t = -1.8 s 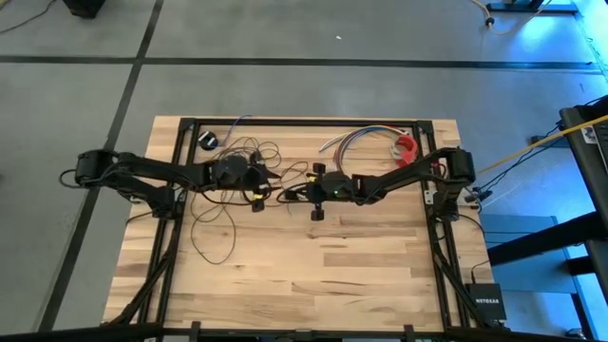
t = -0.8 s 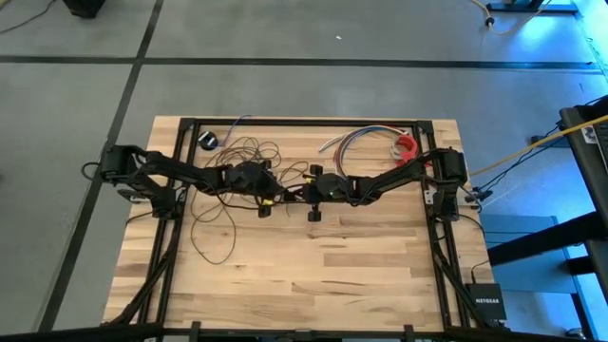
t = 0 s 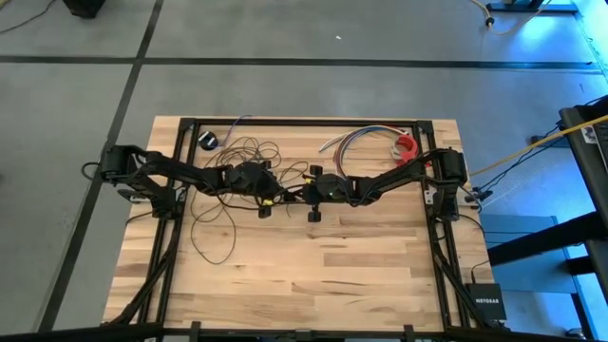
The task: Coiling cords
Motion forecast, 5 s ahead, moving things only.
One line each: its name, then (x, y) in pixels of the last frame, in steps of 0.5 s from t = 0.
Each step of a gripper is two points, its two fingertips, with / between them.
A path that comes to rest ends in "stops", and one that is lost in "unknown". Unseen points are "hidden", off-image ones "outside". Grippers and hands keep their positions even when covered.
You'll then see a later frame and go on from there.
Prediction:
robot's left gripper: (288, 193)/(288, 193) (288, 193)/(288, 193) (290, 192)/(290, 192) (291, 190)/(291, 190) (289, 191)/(289, 191) (294, 187)/(295, 190) (298, 186)/(300, 190) (307, 185)/(308, 190) (307, 185)/(308, 190) (298, 184)/(299, 189) (300, 186)/(301, 192)
robot's right gripper: (294, 193)/(295, 192) (294, 193)/(294, 192) (297, 190)/(297, 189) (306, 191)/(306, 187) (319, 191)/(319, 181) (326, 188)/(326, 178) (318, 194)/(318, 184) (320, 196)/(320, 186) (311, 197)/(311, 188) (313, 192)/(314, 183) (315, 189)/(315, 180)

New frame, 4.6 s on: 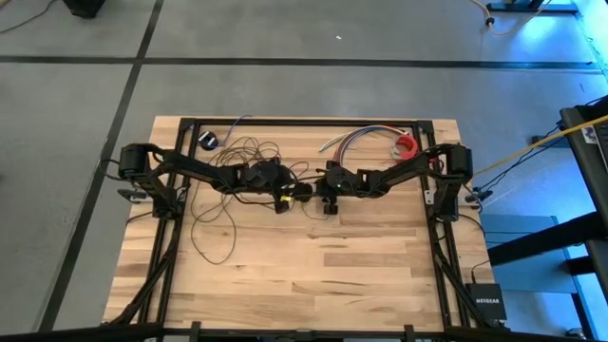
black round device: (302, 192) (302, 199) (303, 198) (304, 197) (305, 195) (304, 192) (303, 189) (303, 185) (303, 176) (301, 147) (296, 143)
robot's left gripper: (298, 184)/(299, 189) (301, 187)/(302, 193) (297, 193)/(298, 199) (299, 197)/(300, 202) (297, 190)/(299, 195) (295, 179)/(297, 184) (292, 184)/(293, 190) (290, 192)/(291, 198) (290, 194)/(291, 200) (288, 180)/(290, 186) (287, 162)/(290, 168)
robot's right gripper: (314, 192)/(315, 183) (313, 190)/(314, 181) (313, 193)/(314, 184) (313, 193)/(314, 184) (314, 193)/(315, 184) (319, 184)/(320, 174) (306, 180)/(307, 171) (302, 185)/(302, 176) (302, 178)/(302, 177) (304, 140)/(304, 140) (298, 134)/(298, 133)

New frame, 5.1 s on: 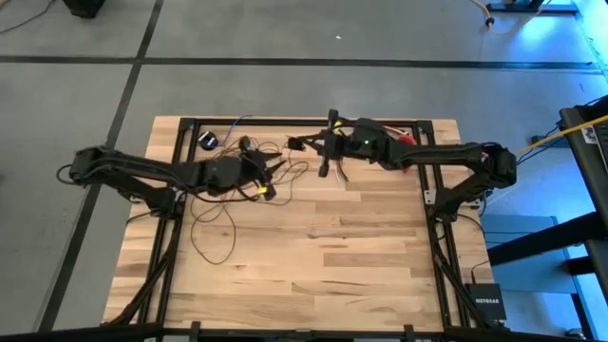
robot's left gripper: (283, 156)/(286, 162) (278, 159)/(281, 164) (283, 161)/(285, 167) (282, 154)/(288, 166) (287, 157)/(291, 166) (295, 160)/(299, 168) (298, 162)/(298, 163) (282, 151)/(282, 151) (278, 151)/(278, 151) (302, 167)/(302, 167) (304, 156)/(304, 157)

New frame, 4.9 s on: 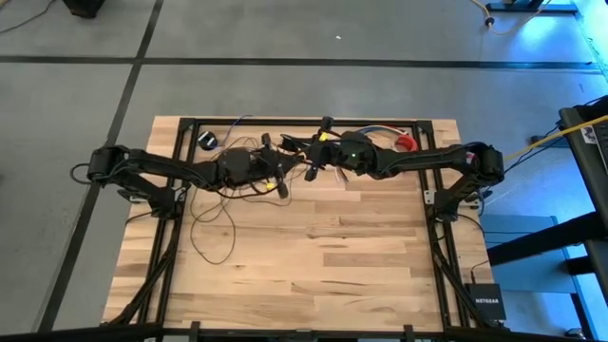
black round device: (289, 143) (288, 142) (287, 142) (285, 143) (284, 145) (285, 144) (286, 149) (290, 155) stops
robot's left gripper: (305, 159)/(305, 159) (305, 154)/(305, 155) (305, 156)/(306, 157) (305, 150)/(305, 151) (301, 159)/(301, 160) (295, 159)/(295, 159) (281, 153)/(281, 153) (275, 145)/(275, 146) (279, 155)/(279, 155) (282, 155)/(282, 155) (285, 161)/(285, 162)
robot's right gripper: (292, 139)/(292, 139) (290, 137)/(290, 136) (290, 137)/(290, 136) (288, 138)/(288, 138) (288, 140)/(288, 139) (288, 140)/(288, 139) (291, 145)/(291, 144) (293, 150)/(293, 149) stops

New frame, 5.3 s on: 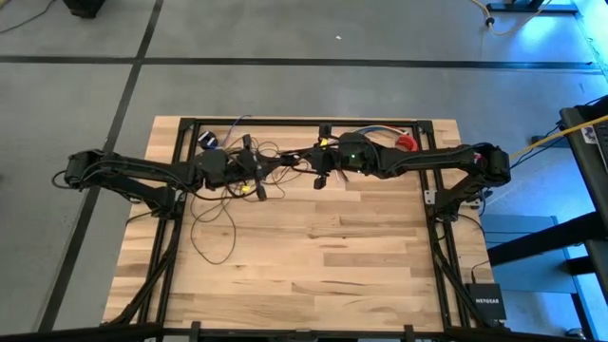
black round device: (289, 159) (289, 159) (288, 159) (286, 158) (286, 153) (287, 148) (287, 144) (287, 144) (287, 145) (287, 149) (287, 153)
robot's left gripper: (286, 162)/(286, 162) (285, 161)/(286, 161) (284, 158)/(286, 165) (281, 155)/(284, 165) (277, 154)/(280, 164) (261, 158)/(263, 167) (280, 173)/(283, 182) (299, 167)/(303, 175) (302, 163)/(302, 163) (286, 148)/(286, 148) (265, 137)/(265, 138)
robot's right gripper: (295, 151)/(295, 151) (295, 152)/(295, 152) (295, 151)/(295, 151) (294, 151)/(294, 150) (294, 149)/(294, 149) (296, 141)/(296, 141) (297, 138)/(297, 138) (297, 138)/(297, 137) (297, 138)/(297, 138) (295, 148)/(295, 147) (296, 149)/(296, 149)

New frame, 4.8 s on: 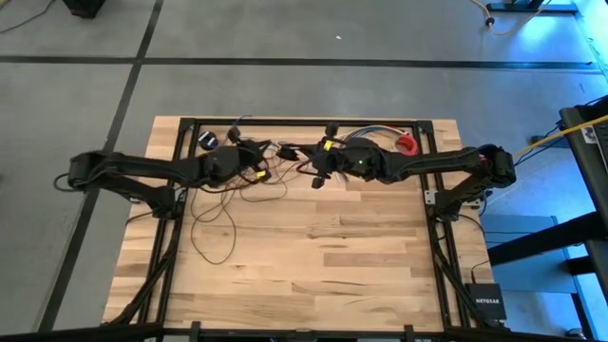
black round device: (287, 153) (286, 153) (287, 140) (288, 140) (287, 139) (288, 139) (285, 142) (282, 151) (285, 155) (288, 146) (285, 145)
robot's left gripper: (271, 141)/(271, 142) (263, 140)/(263, 140) (276, 155)/(277, 155) (278, 167)/(278, 168) (295, 160)/(299, 168) (302, 155)/(306, 163) (304, 160)/(305, 160) (296, 147)/(296, 148) (277, 142)/(277, 142) (270, 148)/(270, 149) (285, 157)/(285, 158)
robot's right gripper: (296, 148)/(297, 148) (296, 146)/(297, 145) (297, 134)/(297, 134) (299, 134)/(299, 134) (298, 132)/(298, 132) (298, 132)/(298, 132) (295, 135)/(295, 134) (290, 144)/(290, 144) (294, 148)/(294, 148) (298, 139)/(298, 139) (294, 135)/(294, 134)

